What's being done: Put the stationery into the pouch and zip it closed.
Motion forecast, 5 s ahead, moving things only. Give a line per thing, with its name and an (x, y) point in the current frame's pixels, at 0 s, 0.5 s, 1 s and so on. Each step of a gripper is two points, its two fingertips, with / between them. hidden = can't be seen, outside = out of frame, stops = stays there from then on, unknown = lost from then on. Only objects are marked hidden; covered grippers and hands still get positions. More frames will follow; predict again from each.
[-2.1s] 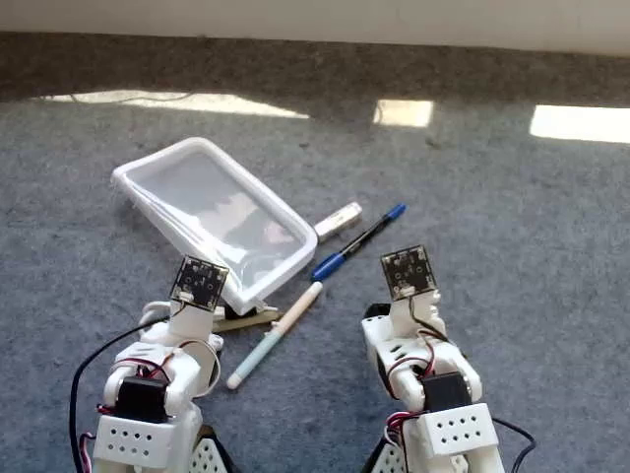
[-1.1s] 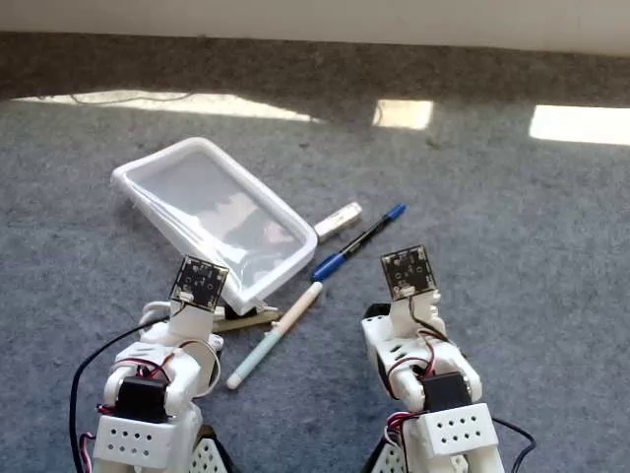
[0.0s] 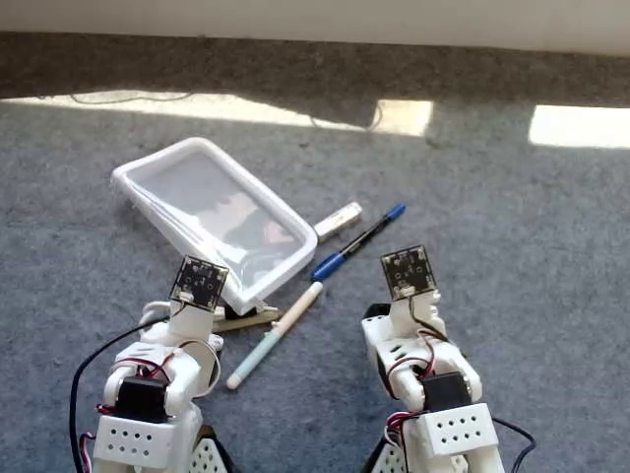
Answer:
clear zipper pouch: (216, 221) (216, 221) (216, 221) (216, 221) (216, 221) (216, 221) (216, 221) (211, 214) (197, 177) (192, 158) (193, 159)
left gripper: (189, 317)/(200, 319) (189, 317)/(200, 319) (186, 317)/(197, 319) (174, 314)/(185, 316) (144, 310)/(156, 312) (126, 309)/(139, 310) (110, 309)/(133, 303) (96, 310)/(127, 297) stops
right gripper: (375, 306)/(387, 305) (375, 306)/(387, 305) (375, 306)/(387, 305) (382, 306)/(393, 305) (401, 295)/(413, 294) (358, 271)/(368, 267) (297, 294)/(306, 287) (265, 294)/(275, 287) (249, 234)/(260, 227) (251, 195)/(274, 187) (252, 213)/(287, 202)

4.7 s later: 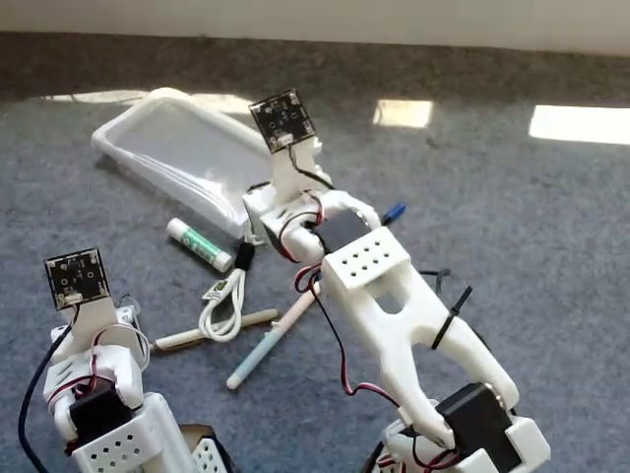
clear zipper pouch: (193, 159) (193, 159) (193, 159) (193, 159) (193, 159) (194, 160) (195, 163) (197, 166) (199, 169) stops
right gripper: (255, 190)/(285, 182) (249, 229)/(288, 215) (240, 259)/(283, 240) (232, 270)/(274, 249) (237, 272)/(270, 255) (245, 272)/(263, 263) (251, 275)/(263, 269) (257, 281)/(268, 275) (261, 286)/(272, 279) (260, 282)/(271, 275) (263, 287)/(274, 280)

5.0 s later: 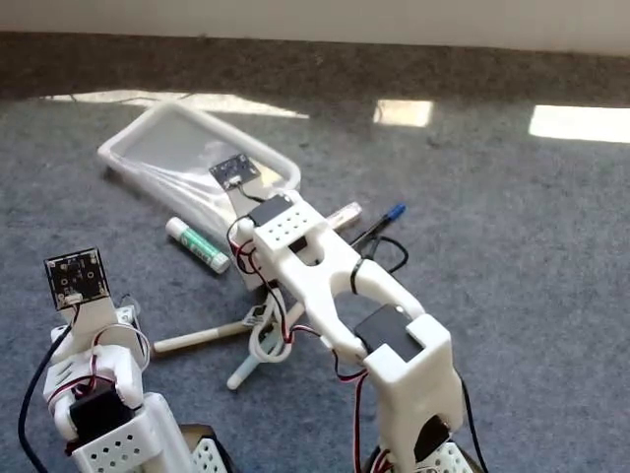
clear zipper pouch: (200, 170) (200, 175) (201, 181) (201, 189) (199, 198) (201, 193) (205, 177) (201, 180) (197, 181) (197, 187) (197, 194)
green and white glue stick: (198, 244) (198, 244) (198, 244) (198, 244) (198, 244) (196, 246) (193, 247) (176, 251) stops
left gripper: (96, 310)/(127, 297) (93, 311)/(138, 295) (103, 280)/(162, 263) (125, 268)/(191, 254) (152, 259)/(222, 251) (160, 257)/(220, 251) (156, 257)/(195, 252) (157, 258)/(171, 256) (153, 257)/(163, 255) (148, 266)/(189, 265) (140, 274)/(207, 271)
right gripper: (263, 287)/(274, 280) (273, 277)/(283, 270) (261, 256)/(272, 248) (255, 252)/(266, 244) (250, 253)/(262, 245) (246, 257)/(257, 249) (242, 262)/(253, 254) (225, 279)/(235, 270) (235, 278)/(245, 268) (245, 283)/(255, 272) (253, 282)/(271, 264)

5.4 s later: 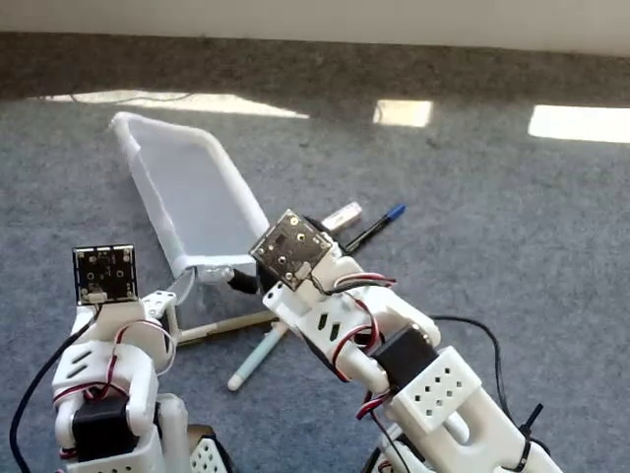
clear zipper pouch: (194, 199) (197, 223) (197, 223) (196, 220) (194, 216) (197, 210) (203, 201) (205, 197) (205, 196) (196, 194) (192, 197)
left gripper: (124, 277)/(194, 268) (128, 285)/(197, 278) (75, 298)/(135, 267) (75, 298)/(135, 267) (75, 298)/(135, 267) (87, 295)/(150, 268) (114, 289)/(182, 270) (134, 282)/(204, 268) (145, 276)/(215, 264) (150, 270)/(184, 263) (141, 267)/(152, 263)
right gripper: (258, 264)/(304, 217) (259, 266)/(307, 221) (237, 306)/(279, 266) (235, 310)/(263, 283) (233, 313)/(247, 300) (232, 289)/(242, 280) (233, 270)/(243, 262) (235, 268)/(245, 259) (235, 268)/(246, 259) (231, 272)/(242, 263) (239, 267)/(250, 258)

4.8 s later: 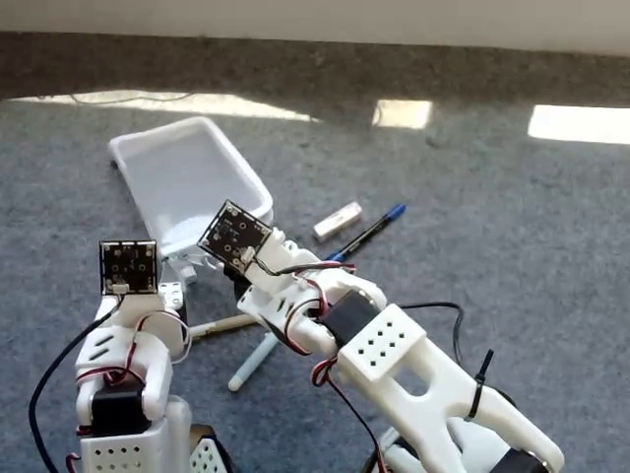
clear zipper pouch: (191, 193) (192, 200) (187, 200) (194, 200) (247, 193) (258, 205) (258, 215) (222, 216) (197, 223) (178, 236) (174, 235)
left gripper: (154, 267)/(165, 262) (127, 267)/(138, 263) (121, 267)/(132, 263) (117, 268)/(135, 262) (114, 272)/(170, 254) (120, 273)/(189, 254) (119, 274)/(186, 258) (122, 274)/(151, 266) (124, 274)/(135, 270) (108, 269)/(120, 265) (102, 259)/(114, 254)
right gripper: (228, 275)/(239, 266) (255, 256)/(266, 246) (277, 242)/(287, 232) (279, 243)/(291, 231) (270, 243)/(287, 230) (263, 263)/(279, 249) (273, 272)/(289, 255) (269, 279)/(285, 260) (273, 267)/(304, 234) (316, 220)/(358, 203) (340, 199)/(384, 189)

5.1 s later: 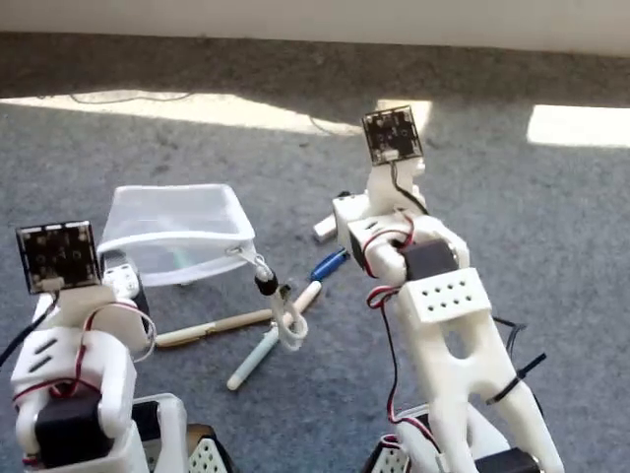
clear zipper pouch: (174, 235) (171, 224) (167, 213) (163, 202) stops
white eraser: (338, 221) (338, 221) (338, 221) (338, 221) (334, 225) (330, 230) (324, 232) (320, 233) stops
left gripper: (101, 256)/(113, 251) (100, 241)/(111, 236) (98, 225)/(109, 220) (96, 210)/(107, 204) stops
right gripper: (344, 196)/(388, 187) (337, 200)/(381, 193) (331, 205)/(375, 199) (325, 209)/(368, 205) (319, 215)/(361, 211) (314, 221)/(354, 218) (322, 204)/(360, 204) (319, 205)/(354, 205) (307, 221)/(339, 220) (304, 222)/(329, 221) (301, 211)/(320, 210)

